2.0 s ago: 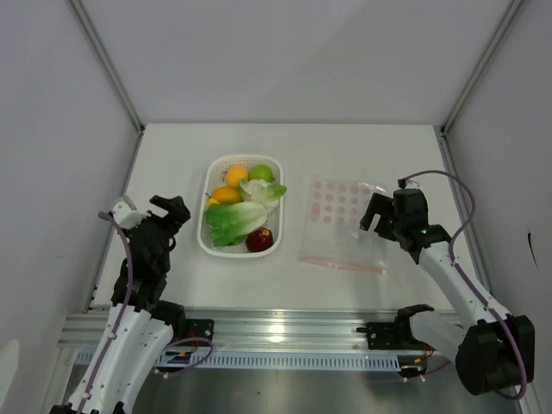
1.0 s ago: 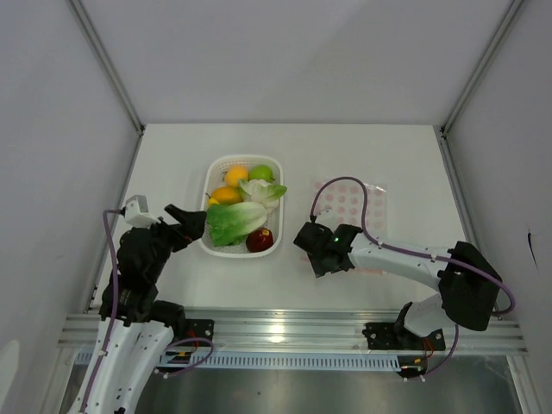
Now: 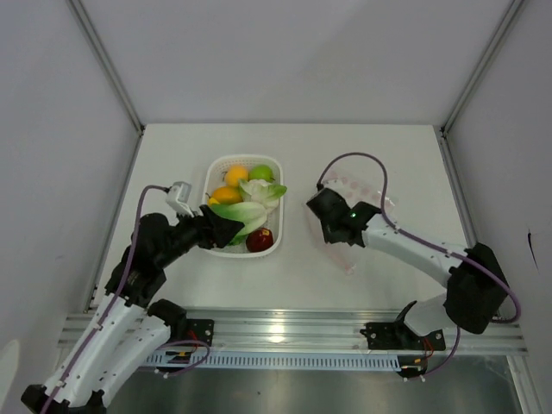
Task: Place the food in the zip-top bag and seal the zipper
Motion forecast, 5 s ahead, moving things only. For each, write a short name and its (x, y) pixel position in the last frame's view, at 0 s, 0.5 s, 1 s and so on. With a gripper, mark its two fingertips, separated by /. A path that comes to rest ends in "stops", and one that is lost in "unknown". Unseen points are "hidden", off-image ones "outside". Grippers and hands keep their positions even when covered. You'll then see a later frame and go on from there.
clear zip-top bag with pink dots: (350, 219) (338, 220) (338, 221) (337, 222) (338, 223) (339, 222) (348, 218) (359, 224) (360, 228) (357, 229) (348, 228)
robot's left gripper: (226, 222)/(243, 223) (272, 228)/(291, 234) (287, 225)/(309, 230) (305, 225)/(305, 225) (313, 224)/(313, 224) (309, 223)/(309, 223) (308, 224)/(308, 224) (308, 217)/(323, 222) (253, 188)/(282, 197) (214, 206)/(242, 217) (221, 211)/(244, 229)
robot's right gripper: (335, 234)/(335, 234) (320, 216)/(320, 216) (317, 219)/(317, 219) (318, 220)/(320, 219) (314, 220)/(323, 220) (333, 219)/(333, 219) (367, 214)/(367, 214) (364, 215)/(364, 215) (359, 220)/(359, 220) (349, 222)/(349, 222) (340, 224)/(340, 224)

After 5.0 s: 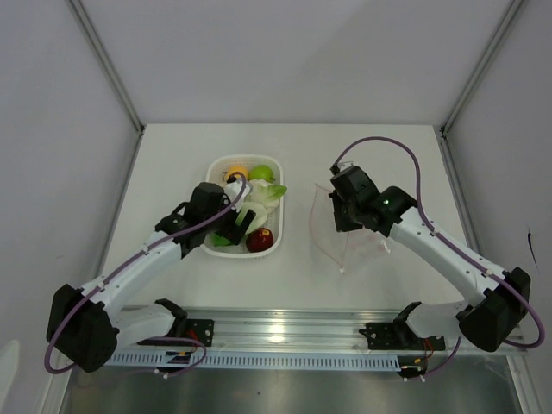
clear zip-top bag with pink dots: (348, 228) (348, 228) (349, 227) (350, 223) (348, 219) (352, 222) (345, 223) (346, 218) (350, 217) stops
green romaine lettuce: (235, 222) (236, 223) (236, 226) (240, 222) (277, 211) (305, 199) (296, 207) (303, 225) (275, 214) (242, 197) (239, 210)
robot's left gripper: (221, 212)/(245, 229) (227, 207)/(247, 227) (234, 218)/(243, 225) (232, 215)/(236, 217) (272, 212)/(275, 217) (301, 201)/(303, 204) (294, 207)/(296, 210) (300, 229)/(302, 232) (298, 218)/(299, 220) (240, 200)/(244, 201) (244, 201)/(247, 202)
robot's right gripper: (340, 223)/(340, 223) (338, 225)/(338, 225) (339, 224)/(339, 224) (342, 220)/(342, 220) (334, 216)/(334, 216) (334, 219)/(334, 219) (330, 214)/(330, 214) (335, 211)/(335, 211) (337, 205)/(337, 205) (347, 210)/(347, 210) (347, 211)/(347, 211)

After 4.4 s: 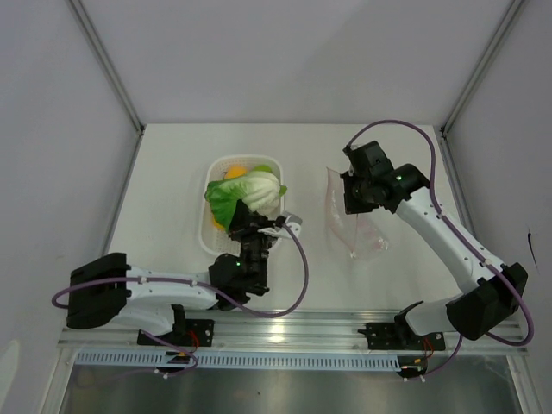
clear zip-top bag with pink dots: (354, 216) (354, 218) (353, 221) (352, 224) (348, 219) (348, 218) (350, 216) (366, 220) (381, 226) (374, 229) (371, 231)
green romaine lettuce: (242, 196) (239, 209) (236, 221) (233, 234) stops
robot's left gripper: (242, 200)/(246, 201) (247, 196)/(250, 197) (223, 224)/(227, 225) (222, 227)/(241, 231) (270, 216)/(290, 224) (317, 215)/(333, 219) (328, 213)/(328, 213) (324, 197)/(324, 197) (334, 223)/(334, 223) (316, 227)/(330, 230) (293, 205)/(318, 215)
robot's right gripper: (347, 210)/(347, 210) (347, 211)/(347, 211) (342, 216)/(342, 216) (339, 220)/(339, 220) (338, 214)/(338, 214) (338, 213)/(338, 213) (348, 208)/(348, 208) (401, 183)/(401, 183) (393, 196)/(393, 196) (378, 208)/(378, 208) (372, 214)/(372, 214)

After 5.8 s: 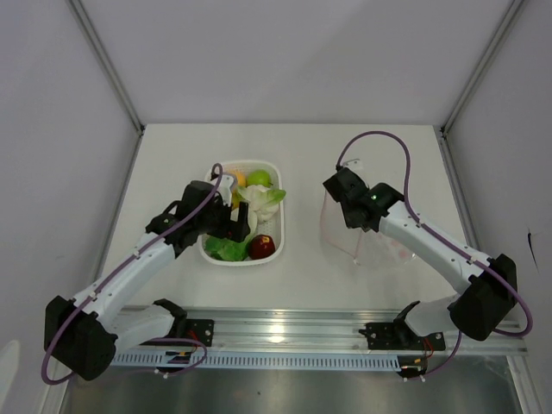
clear zip-top bag with pink dots: (365, 231) (363, 231) (363, 231) (363, 231) (362, 231) (359, 229) (357, 227) (353, 226) (349, 224) (346, 222) (343, 219)
green romaine lettuce: (233, 235) (233, 235) (232, 231) (255, 233) (294, 246) (311, 256) (319, 257) (317, 253) (316, 248) (315, 243) (318, 236)
dark red apple: (261, 247) (262, 247) (264, 241) hidden hidden (263, 234) stops
robot's left gripper: (222, 222)/(248, 230) (222, 236)/(248, 241) (229, 241)/(231, 241) (248, 217)/(250, 218) (290, 250)/(292, 250) (308, 256)/(309, 256) (312, 261)/(314, 260) (307, 255)/(309, 254) (308, 248)/(310, 247) (311, 244)/(313, 244) (316, 228)/(317, 227)
robot's right gripper: (361, 217)/(361, 217) (359, 217)/(359, 217) (359, 217)/(359, 217) (358, 218)/(358, 218) (357, 216)/(357, 216) (356, 217)/(356, 217) (361, 216)/(361, 216) (355, 218)/(355, 218) (349, 219)/(349, 219) (345, 221)/(345, 221) (342, 224)/(342, 224)

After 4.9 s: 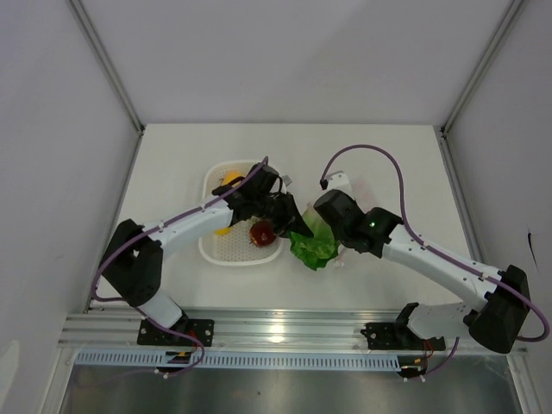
clear zip-top bag with pink dots: (343, 219) (342, 219) (342, 221) (333, 216) (333, 216) (327, 217) (339, 217) (349, 218) (358, 220) (364, 229) (354, 229)
green romaine lettuce: (317, 238) (322, 230) (326, 227) (313, 217) (312, 217) (307, 219) (319, 220) (326, 216) (332, 213) (336, 226) (329, 229)
robot's left gripper: (310, 237)/(311, 236) (317, 229)/(318, 228) (322, 231)/(324, 230) (309, 219)/(311, 218) (308, 218)/(310, 217) (303, 218)/(305, 216) (315, 220)/(317, 218) (323, 216)/(325, 215) (331, 212)/(334, 212) (327, 228)/(341, 228) (312, 207)/(336, 209)
robot's right gripper: (344, 223)/(344, 223) (339, 226)/(339, 226) (340, 223)/(340, 223) (324, 219)/(324, 219) (323, 222)/(323, 222) (319, 227)/(319, 227) (326, 225)/(326, 225) (326, 222)/(326, 222) (335, 217)/(335, 217) (343, 222)/(343, 222) (342, 224)/(342, 224)

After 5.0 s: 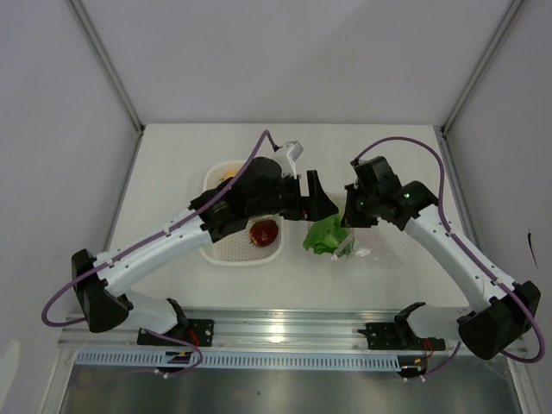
clear zip-top bag with pink dots: (354, 229) (352, 229) (349, 231) (349, 233) (349, 234) (351, 234) (353, 233) (352, 230) (348, 227) (340, 227) (338, 228)
green romaine lettuce: (329, 229) (329, 228) (327, 231) (325, 232) (324, 233) (325, 233) (334, 233) (346, 233) (348, 236) (343, 240) (341, 241)
robot's left gripper: (312, 207)/(336, 209) (293, 226)/(308, 227) (293, 223)/(305, 223) (297, 220)/(305, 220) (299, 224)/(306, 224) (306, 223)/(308, 223) (318, 228)/(318, 228) (336, 215)/(336, 215) stops
robot's right gripper: (342, 224)/(342, 224) (344, 222)/(344, 222) (342, 227)/(342, 227) (340, 228)/(340, 228) (338, 229)/(338, 229) (337, 228)/(337, 228) (341, 227)/(341, 227) (365, 221)/(365, 221) (371, 227)/(371, 227) (368, 226)/(374, 226) (366, 219)/(366, 219)

